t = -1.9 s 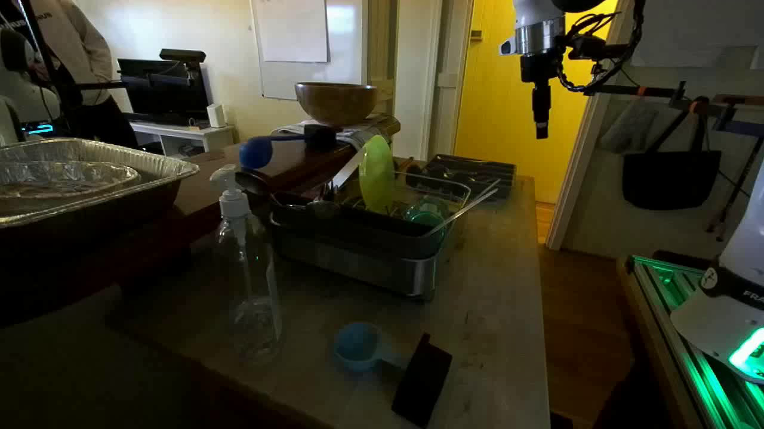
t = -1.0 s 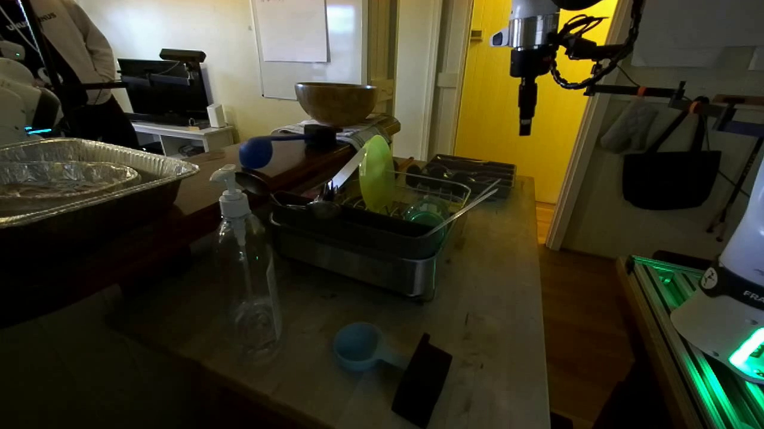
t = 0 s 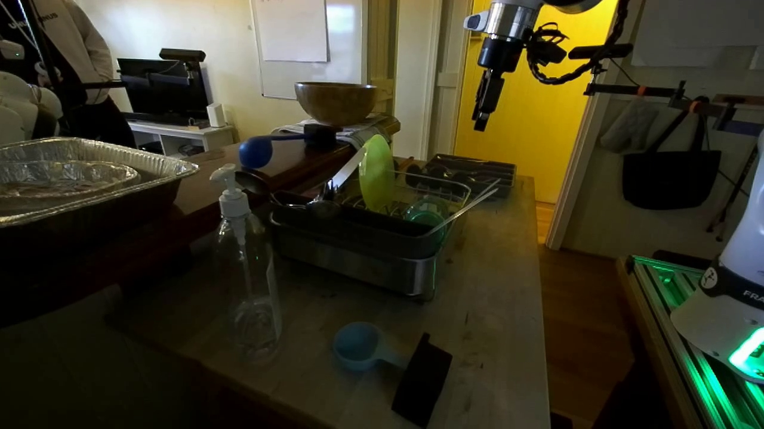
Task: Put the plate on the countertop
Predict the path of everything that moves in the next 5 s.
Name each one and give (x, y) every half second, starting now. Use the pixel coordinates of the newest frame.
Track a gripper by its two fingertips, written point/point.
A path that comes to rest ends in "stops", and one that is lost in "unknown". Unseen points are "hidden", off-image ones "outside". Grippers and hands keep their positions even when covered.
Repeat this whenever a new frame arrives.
light green plate: (377, 176) (377, 176) (377, 176) (377, 176) (377, 176) (377, 176) (377, 176) (379, 169) (369, 133) (393, 114) (418, 104)
gripper: (476, 121)/(479, 131) (449, 103)/(452, 112) (419, 111)/(432, 123) (394, 119)/(411, 137) (377, 129)/(394, 149) (371, 142)/(385, 159) (372, 148)/(377, 154) (376, 142)/(379, 147) (373, 106)/(375, 109) (393, 83)/(394, 86) (430, 80)/(430, 82)

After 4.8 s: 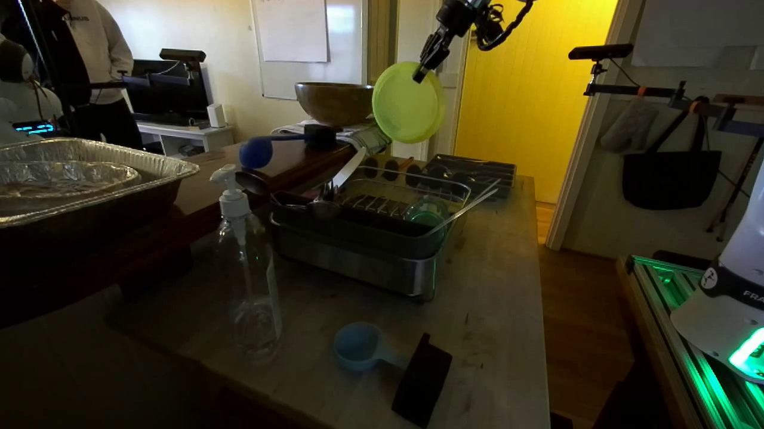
light green plate: (408, 102) (432, 107) (444, 117) (446, 131) (445, 153) (445, 170) (446, 177) (446, 180) (445, 181) (439, 182) (435, 182)
gripper: (416, 80)/(416, 82) (444, 86)/(445, 87) (458, 103)/(458, 103) (461, 116)/(459, 116) (463, 138)/(460, 138) (464, 156)/(461, 156) (463, 166)/(460, 166) (465, 167)/(462, 167) (463, 166)/(460, 166) (458, 167)/(455, 167) (453, 171)/(449, 171)

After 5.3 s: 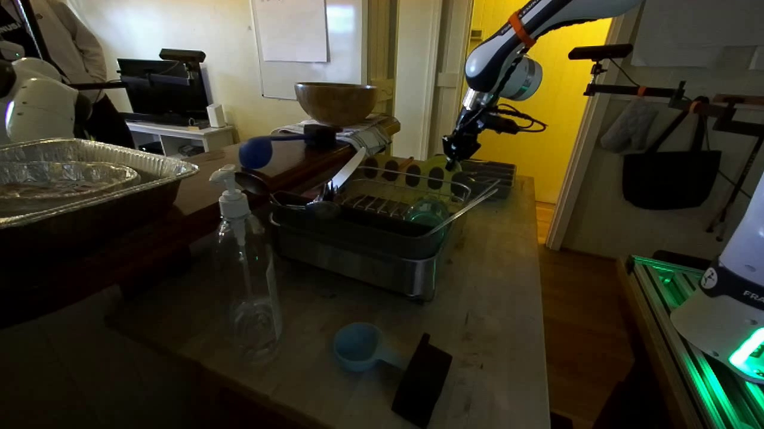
light green plate: (434, 182) (430, 182) (419, 182) (408, 184) (402, 187) (396, 194) stops
gripper: (452, 171)/(449, 171) (450, 170)/(446, 170) (440, 172)/(437, 171) (433, 173)/(429, 173) (429, 176)/(424, 176) (436, 193)/(418, 191) (434, 189)/(410, 185) (433, 174)/(409, 170) (436, 152)/(413, 147) (445, 141)/(424, 139) (452, 135)/(436, 137)

